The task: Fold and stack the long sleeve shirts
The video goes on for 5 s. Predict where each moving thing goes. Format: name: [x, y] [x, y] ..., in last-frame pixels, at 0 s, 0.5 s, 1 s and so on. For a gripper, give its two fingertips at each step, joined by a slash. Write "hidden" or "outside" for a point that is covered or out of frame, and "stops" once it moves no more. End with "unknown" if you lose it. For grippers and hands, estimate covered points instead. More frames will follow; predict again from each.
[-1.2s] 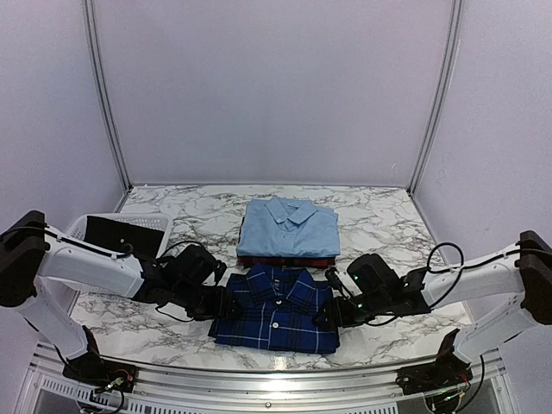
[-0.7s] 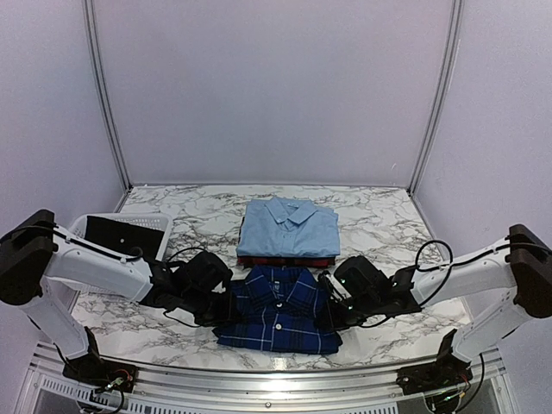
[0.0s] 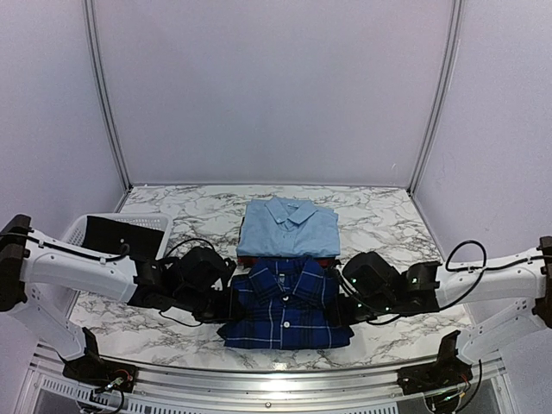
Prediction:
navy plaid shirt: [285, 305] [288, 257] [290, 209] [291, 214] [291, 224] [291, 225] [290, 227] [291, 227] [298, 226] [327, 225] [347, 223]
light blue shirt: [289, 229] [289, 229] [289, 229] [289, 230] [289, 232] [289, 233] [288, 235] [288, 235] [295, 234] [324, 233] [344, 232]
red and black plaid shirt: [286, 242] [286, 242] [286, 242] [286, 242] [286, 242] [286, 242] [286, 242] [286, 242] [292, 242] [320, 241] [341, 241]
robot's left gripper: [245, 315]/[245, 315] [252, 285]/[253, 285] [259, 211]/[260, 211] [259, 214]/[259, 214] [234, 222]/[248, 218] [249, 209]/[251, 209] [247, 224]/[251, 224] [217, 223]/[227, 220] [233, 240]/[241, 238] [274, 240]/[281, 238] [264, 235]/[274, 232]
robot's right gripper: [325, 314]/[325, 314] [326, 279]/[326, 279] [325, 216]/[325, 216] [324, 216]/[324, 216] [336, 215]/[350, 216] [324, 224]/[329, 224] [326, 241]/[335, 241] [319, 216]/[340, 216] [332, 202]/[356, 203] [334, 202]/[358, 203] [303, 228]/[328, 225]

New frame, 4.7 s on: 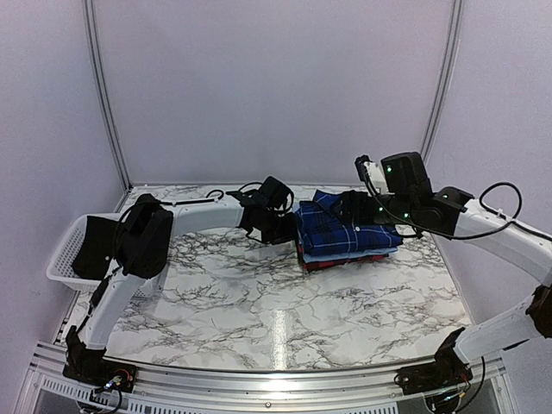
navy plaid shirt: [347, 223] [347, 223] [349, 223] [362, 216] [375, 205] [379, 201] stops
light blue shirt: [344, 232] [345, 232] [346, 232] [359, 224] [373, 213] [377, 208] stops
red and black plaid shirt: [341, 241] [341, 241] [343, 240] [355, 232] [369, 220] [374, 215] stops
robot's left gripper: [288, 239]/[296, 236] [229, 214]/[241, 210] [210, 209]/[223, 205] [209, 209]/[222, 205] [210, 213]/[223, 209] [211, 214]/[224, 209] [210, 207]/[224, 203] [212, 211]/[240, 207] [189, 222]/[220, 220] [179, 219]/[210, 216] [179, 218]/[210, 216]
robot's right gripper: [330, 209]/[355, 209] [273, 250]/[299, 245] [261, 258]/[286, 254] [282, 246]/[305, 244] [305, 221]/[326, 222] [311, 215]/[332, 217] [308, 193]/[330, 193] [319, 192]/[343, 191] [358, 189]/[388, 189] [363, 194]/[393, 196] [363, 193]/[393, 195]

